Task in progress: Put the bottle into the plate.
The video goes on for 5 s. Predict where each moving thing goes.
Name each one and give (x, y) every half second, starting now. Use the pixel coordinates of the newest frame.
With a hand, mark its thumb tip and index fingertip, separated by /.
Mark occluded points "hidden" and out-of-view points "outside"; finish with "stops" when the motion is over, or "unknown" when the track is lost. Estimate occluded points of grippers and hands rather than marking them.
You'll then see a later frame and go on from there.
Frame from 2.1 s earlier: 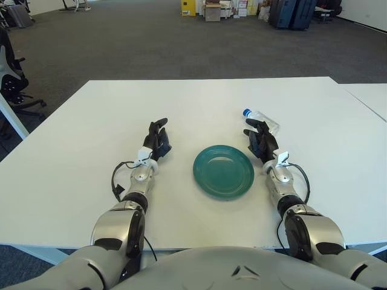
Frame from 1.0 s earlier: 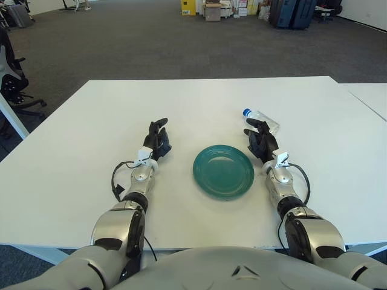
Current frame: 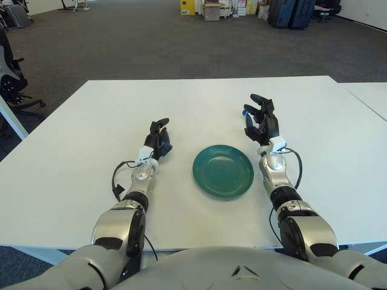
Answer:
clear plastic bottle with blue cap: (262, 122) (262, 122) (262, 122) (262, 122) (262, 122) (258, 123) (254, 125) (250, 127) (248, 127) (247, 128) (240, 128)
hand on the right: (247, 114)/(252, 95) (246, 115)/(255, 93) (245, 116)/(258, 90) (247, 120)/(261, 92) (250, 126)/(262, 100) (248, 138)/(261, 112) (248, 140)/(260, 115) (249, 142)/(259, 117) (250, 143)/(258, 119) (250, 143)/(257, 120) (244, 139)/(248, 118)

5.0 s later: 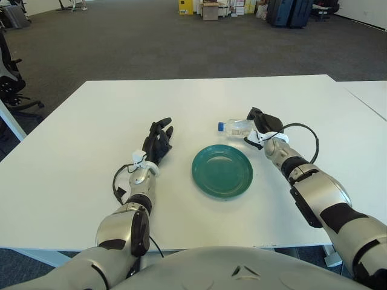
clear plastic bottle with blue cap: (240, 128) (233, 132) (226, 135) (225, 141) (228, 152) (224, 156) (217, 155) stops
hand on the right: (244, 139)/(248, 118) (239, 142)/(239, 120) (233, 145)/(229, 122) (232, 151)/(225, 128) (237, 160)/(226, 138) (237, 161)/(222, 136) (233, 157)/(216, 125) (233, 149)/(220, 111) (242, 125)/(241, 95) (250, 110)/(256, 94) (244, 121)/(246, 110)

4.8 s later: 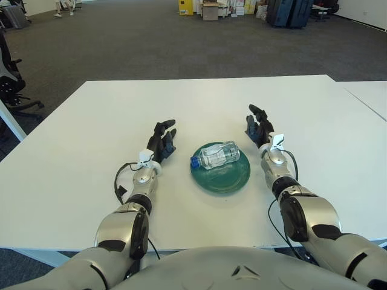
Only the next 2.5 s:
hand on the right: (248, 117)/(250, 106) (239, 127)/(239, 117) (239, 128)/(239, 119) (239, 129)/(239, 119) (241, 128)/(241, 119) (246, 127)/(248, 118)

